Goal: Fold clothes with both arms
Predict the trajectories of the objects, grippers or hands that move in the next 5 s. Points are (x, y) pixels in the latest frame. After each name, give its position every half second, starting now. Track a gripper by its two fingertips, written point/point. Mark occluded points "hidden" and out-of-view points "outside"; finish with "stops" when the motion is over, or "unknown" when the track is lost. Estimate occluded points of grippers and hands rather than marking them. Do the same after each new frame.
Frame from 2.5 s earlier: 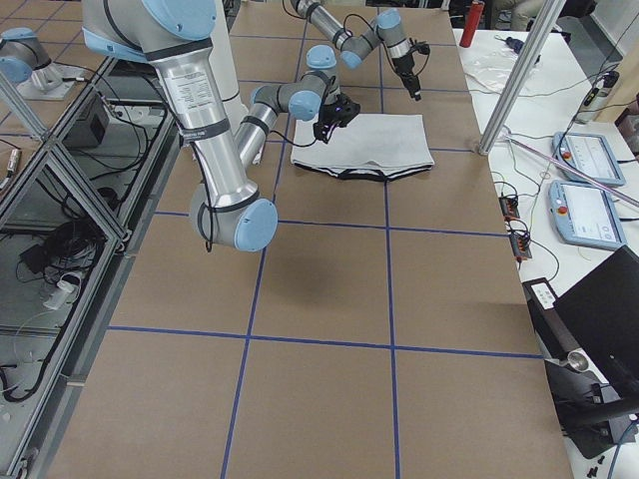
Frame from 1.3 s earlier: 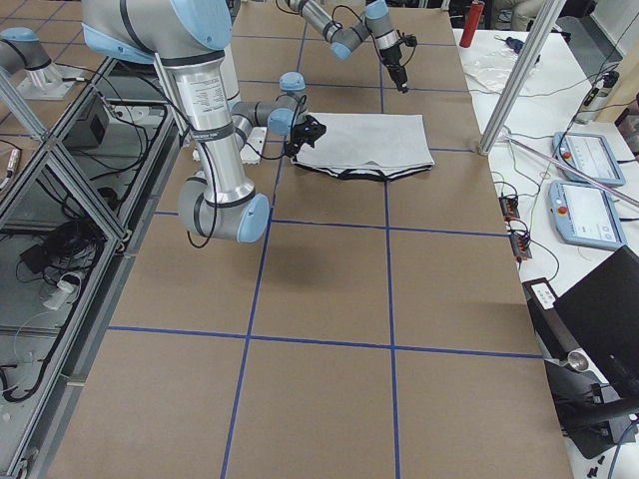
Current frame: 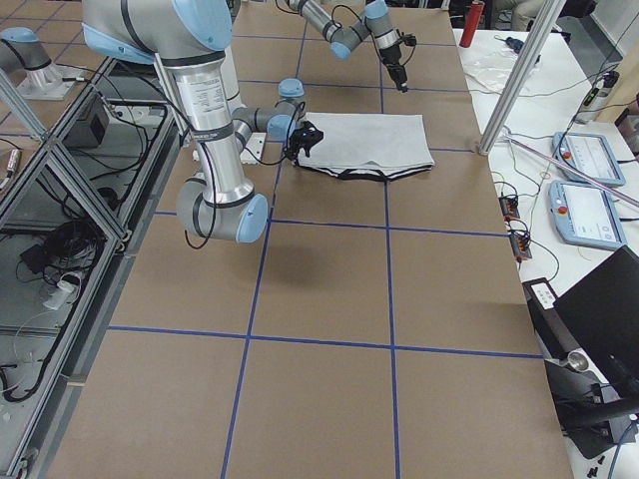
grey shirt with black trim: (363, 146) (363, 146) (363, 146) (362, 146) (361, 146) (361, 146) (360, 146) (360, 146) (359, 145) (350, 143) (350, 142)
robot's left gripper: (402, 91)/(406, 93) (402, 90)/(406, 92) (371, 91)/(377, 92) (320, 106)/(326, 107) (303, 111)/(310, 115) (299, 112)/(306, 117) (295, 112)/(302, 118) (296, 115)/(300, 117) (295, 110)/(295, 110) (286, 95)/(286, 95) (317, 85)/(317, 85)
robot's right gripper: (308, 157)/(297, 164) (304, 160)/(302, 161) (304, 153)/(303, 154) (300, 154)/(299, 155) (299, 154)/(298, 154) (299, 153)/(298, 154) (299, 153)/(298, 154) (299, 152)/(298, 153) (297, 151)/(296, 152) (285, 138)/(284, 138) (321, 130)/(319, 130)

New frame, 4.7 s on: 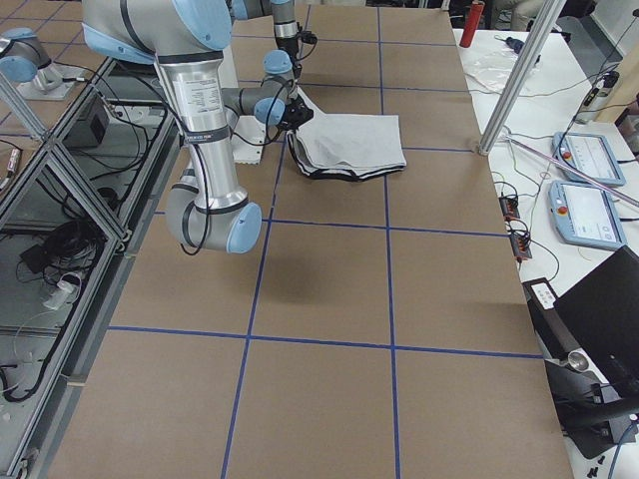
grey shirt with black trim: (344, 142) (354, 143) (362, 143) (368, 143) stops
robot's left gripper: (296, 90)/(296, 90) (334, 85)/(335, 86) (363, 90)/(363, 90) (383, 92)/(383, 92) (411, 90)/(414, 94) (420, 76)/(423, 82) (418, 44)/(415, 50) (406, 12)/(400, 20) outside/(384, 7) outside/(383, 7) outside/(380, 4)
robot's right gripper: (297, 132)/(296, 133) (341, 130)/(339, 131) (370, 133)/(369, 134) (386, 141)/(384, 142) (418, 141)/(403, 152) (434, 160)/(416, 176) (434, 206)/(424, 229) (424, 260)/(425, 289) (407, 289)/(413, 321) (403, 281)/(409, 314) (392, 281)/(396, 315)

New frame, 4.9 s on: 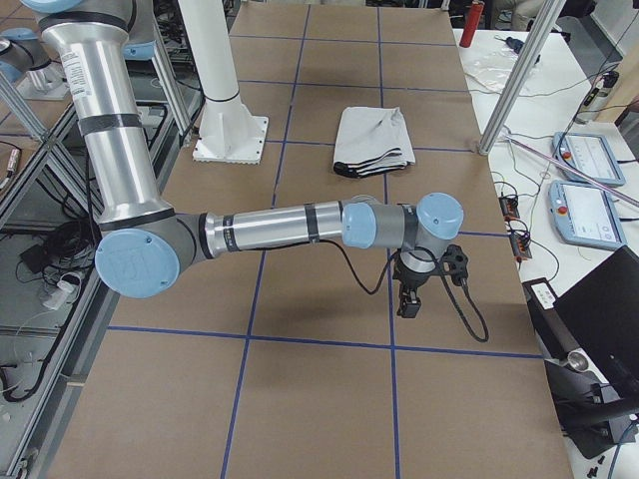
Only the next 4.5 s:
robot's left gripper: outside/(381, 6) outside outside stops
robot's right gripper: (397, 280)/(401, 313) (384, 285)/(386, 318) (375, 287)/(377, 321) (372, 287)/(374, 320) (373, 285)/(375, 318) (371, 284)/(373, 317) (361, 284)/(361, 318) stops

